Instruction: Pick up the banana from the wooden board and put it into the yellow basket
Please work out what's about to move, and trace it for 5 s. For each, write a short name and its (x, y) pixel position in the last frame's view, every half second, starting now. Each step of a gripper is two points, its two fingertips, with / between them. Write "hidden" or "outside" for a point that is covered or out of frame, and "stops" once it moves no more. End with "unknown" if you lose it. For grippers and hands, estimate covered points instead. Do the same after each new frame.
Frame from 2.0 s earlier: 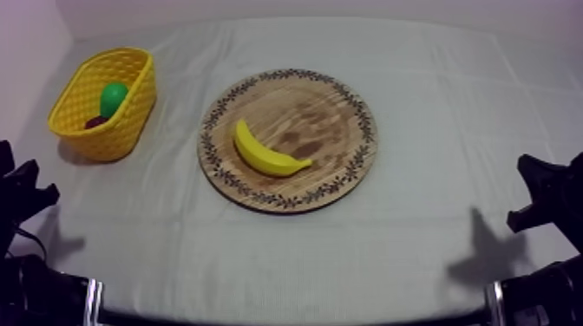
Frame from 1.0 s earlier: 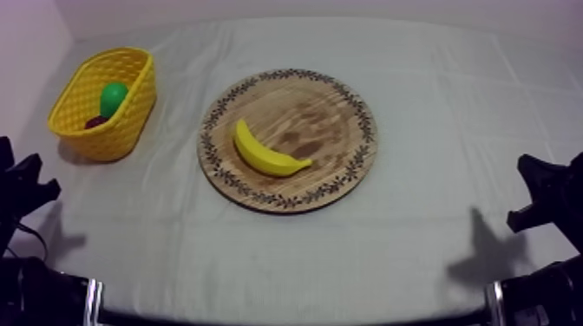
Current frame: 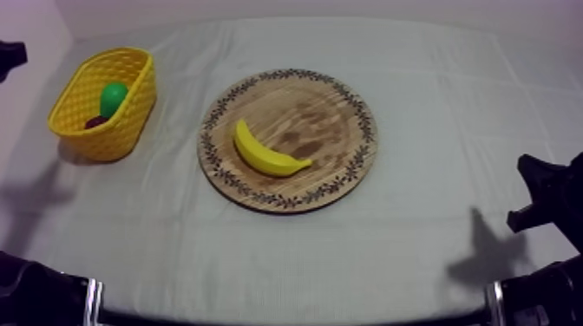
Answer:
robot's left gripper: (18, 58)/(18, 58) (29, 9)/(29, 9) outside (109, 12)/(109, 12) (154, 46)/(154, 46) (181, 90)/(181, 90) (161, 107)/(195, 106) (149, 130)/(206, 124) (173, 140)/(233, 138) (195, 149)/(254, 146) (213, 150)/(269, 145)

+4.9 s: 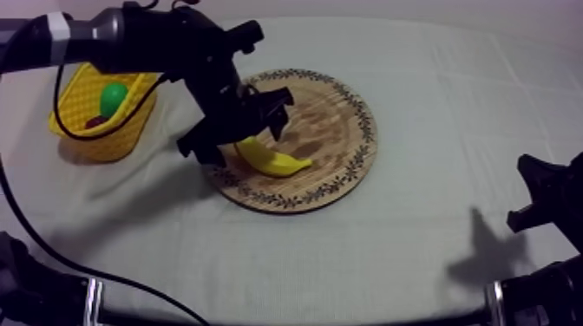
yellow banana: (267, 155) (267, 155) (267, 155) (267, 155) (267, 155) (259, 154) (251, 154) (195, 119) (127, 99) (79, 89) (66, 79)
robot's left gripper: (211, 148)/(268, 143) (216, 154)/(271, 150) (219, 147)/(270, 145) (216, 147)/(263, 144) (222, 151)/(258, 151) (226, 151)/(249, 151) (215, 138)/(239, 137) (163, 109)/(188, 106) (99, 95)/(124, 90) (51, 78)/(75, 73) (36, 81)/(58, 77)

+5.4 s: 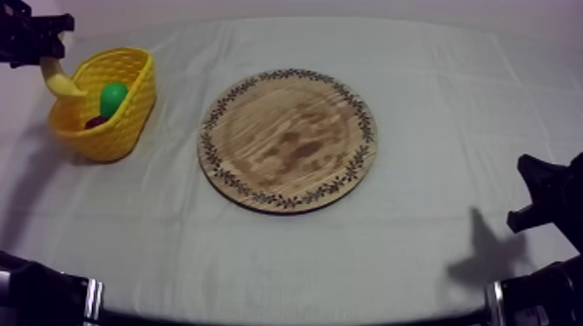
yellow banana: (59, 72) (74, 71) (91, 89) (99, 104) stops
robot's left gripper: (37, 60)/(57, 57) (55, 60)/(74, 58) (48, 65)/(84, 61) (45, 68)/(91, 64) (50, 52)/(65, 50) (34, 49)/(35, 49) (11, 102)/(11, 102) (7, 143)/(7, 143) (11, 154)/(11, 154) (13, 154)/(13, 154) (27, 168)/(27, 168)

